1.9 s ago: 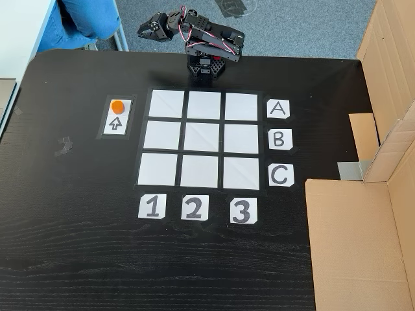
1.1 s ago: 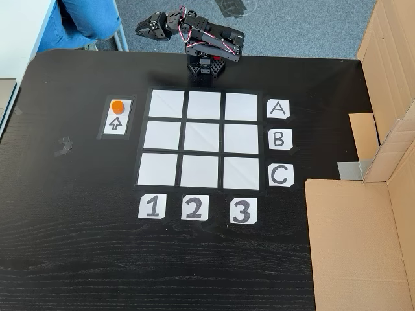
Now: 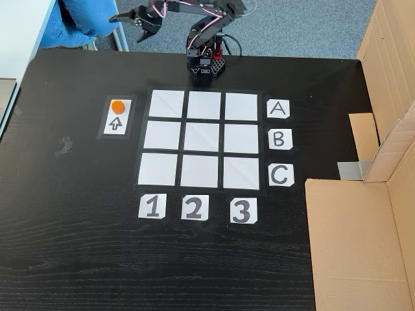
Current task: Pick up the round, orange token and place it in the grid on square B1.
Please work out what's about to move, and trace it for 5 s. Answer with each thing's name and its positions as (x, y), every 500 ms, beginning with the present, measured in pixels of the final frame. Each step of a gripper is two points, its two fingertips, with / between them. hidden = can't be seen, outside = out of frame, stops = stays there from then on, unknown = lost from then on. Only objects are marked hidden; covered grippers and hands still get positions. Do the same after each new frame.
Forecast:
round orange token: (117, 107) (117, 107) (117, 107) (117, 107) (117, 107) (117, 107) (117, 107) (117, 107) (113, 102) (104, 77) (113, 70)
gripper: (137, 41)/(139, 21) (124, 50)/(121, 29) (125, 58)/(115, 38) (125, 70)/(113, 51) (122, 82)/(107, 64) (125, 95)/(107, 79) (127, 103)/(108, 88) (124, 107)/(120, 103) (123, 106)/(119, 102) (111, 78)/(107, 73) (114, 69)/(109, 64)

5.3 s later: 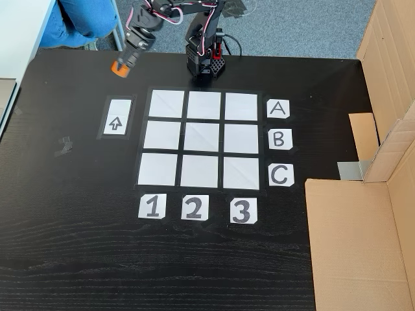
round orange token: (121, 69) (140, 87) (148, 103) (151, 118) (156, 126) (160, 127) stops
gripper: (127, 73)/(121, 68) (148, 91)/(141, 87) (159, 103)/(151, 100) (157, 119)/(150, 116) (165, 125)/(158, 123) (167, 126)/(161, 123) (166, 123)/(143, 113) (162, 116)/(128, 97) (146, 89)/(115, 63) (106, 29)/(104, 7) (132, 31)/(132, 31)

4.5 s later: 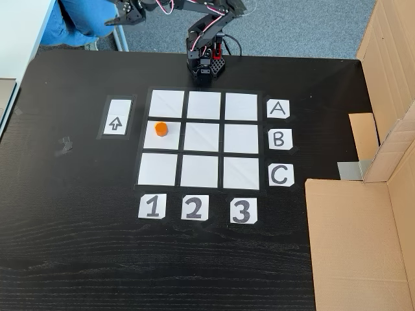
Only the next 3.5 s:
gripper: (106, 29)/(104, 7) (132, 31)/(132, 31) (139, 38)/(139, 38) stops

